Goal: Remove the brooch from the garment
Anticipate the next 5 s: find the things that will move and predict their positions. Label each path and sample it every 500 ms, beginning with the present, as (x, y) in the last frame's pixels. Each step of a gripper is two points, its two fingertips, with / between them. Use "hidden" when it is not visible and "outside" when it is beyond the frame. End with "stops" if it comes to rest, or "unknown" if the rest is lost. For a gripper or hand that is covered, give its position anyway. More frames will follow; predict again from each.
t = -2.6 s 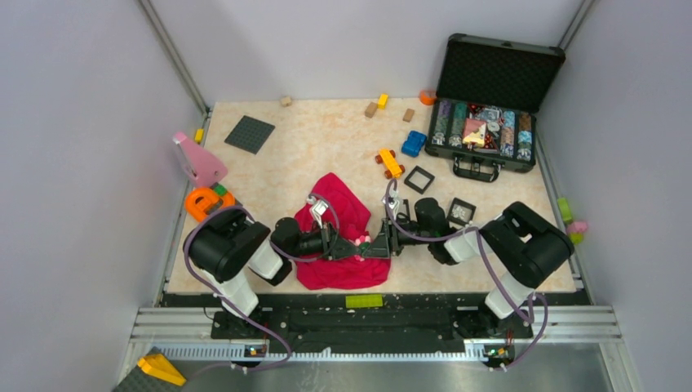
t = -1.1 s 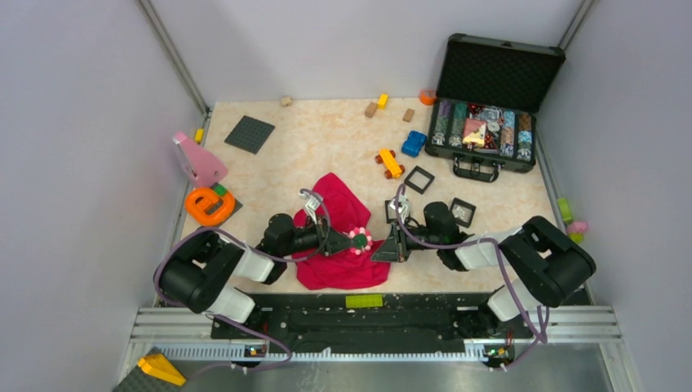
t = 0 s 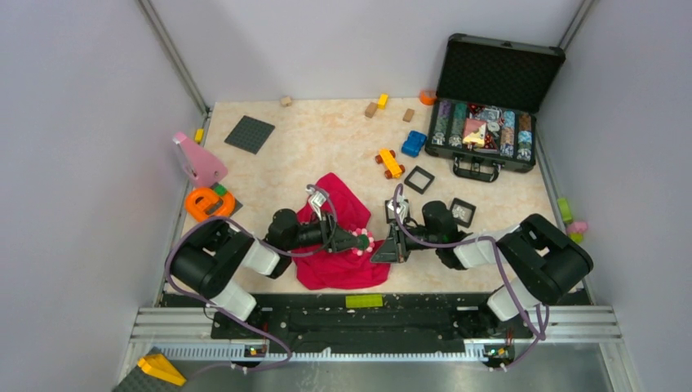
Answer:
pink flower brooch: (362, 241) (366, 242) (365, 242) (360, 239) (347, 231) (324, 199) (300, 188) (288, 187) (303, 196) (326, 207) (344, 222)
red garment: (338, 238) (338, 238) (338, 238) (338, 238) (338, 238) (336, 238) (334, 237) (314, 219) (301, 202) (293, 186) (290, 182)
robot's left gripper: (360, 239)/(363, 241) (365, 241)/(368, 243) (369, 244)/(369, 244) (364, 240)/(364, 240) (351, 231)/(351, 231) (326, 198)/(326, 198) (300, 187)/(300, 187) (290, 186)/(290, 186) (293, 193)/(293, 193) (326, 205)/(326, 205) (350, 218)/(350, 218)
robot's right gripper: (370, 259)/(370, 259) (370, 260)/(370, 259) (370, 260)/(370, 260) (367, 255)/(367, 255) (364, 247)/(364, 247) (364, 264)/(364, 264) (360, 268)/(372, 258) (340, 253)/(352, 247) (321, 188)/(343, 180) (359, 243)/(373, 226) (367, 253)/(378, 240)

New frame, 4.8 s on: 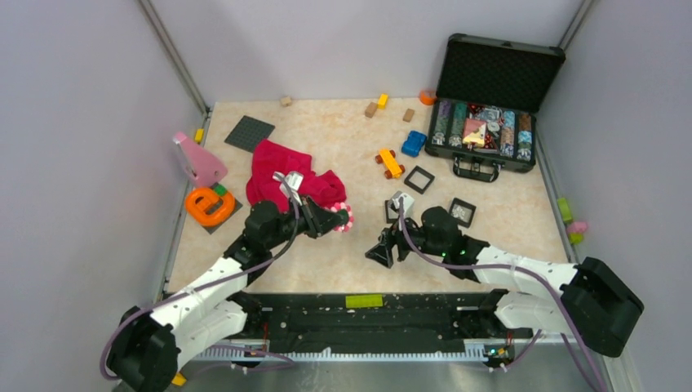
pink flower brooch: (341, 217) (351, 234) (356, 240) (363, 224) (373, 203) (371, 207) stops
robot's left gripper: (344, 217)/(345, 217) (354, 234)/(354, 234) (359, 239)/(359, 239) (369, 219)/(369, 219) (375, 204)/(375, 204) stops
robot's right gripper: (365, 253)/(377, 239) (373, 255)/(384, 245) (377, 261)/(387, 255) (373, 251)/(378, 247) (380, 227)/(387, 224) (377, 227)/(383, 224) (388, 223)/(396, 219) (378, 215)/(384, 213) (379, 210)/(380, 210) stops

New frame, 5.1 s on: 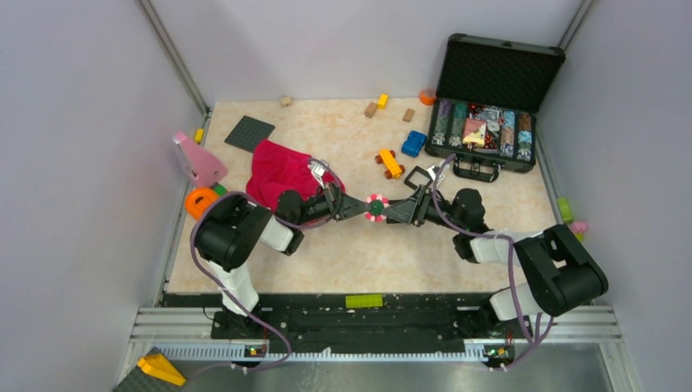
robot's right gripper: (382, 210)/(386, 210) (387, 229)/(394, 226) (373, 231)/(381, 228) (371, 225)/(378, 223) (373, 224)/(380, 221) (374, 236)/(374, 236) (365, 227)/(365, 227) (361, 221)/(361, 221) (364, 214)/(368, 213) (371, 216)/(380, 213) (372, 218)/(378, 216)

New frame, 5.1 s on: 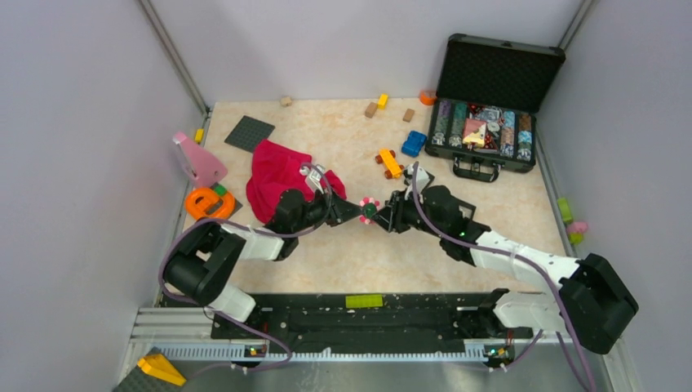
robot's right gripper: (370, 217)/(376, 215) (367, 221)/(374, 219) (366, 226)/(373, 223) (368, 224)/(372, 223) (370, 222)/(372, 221) (372, 220)/(374, 220) (373, 221)/(374, 221) (372, 224)/(376, 224) (378, 228)/(385, 227) (376, 230)/(392, 225) (383, 228)/(395, 223)

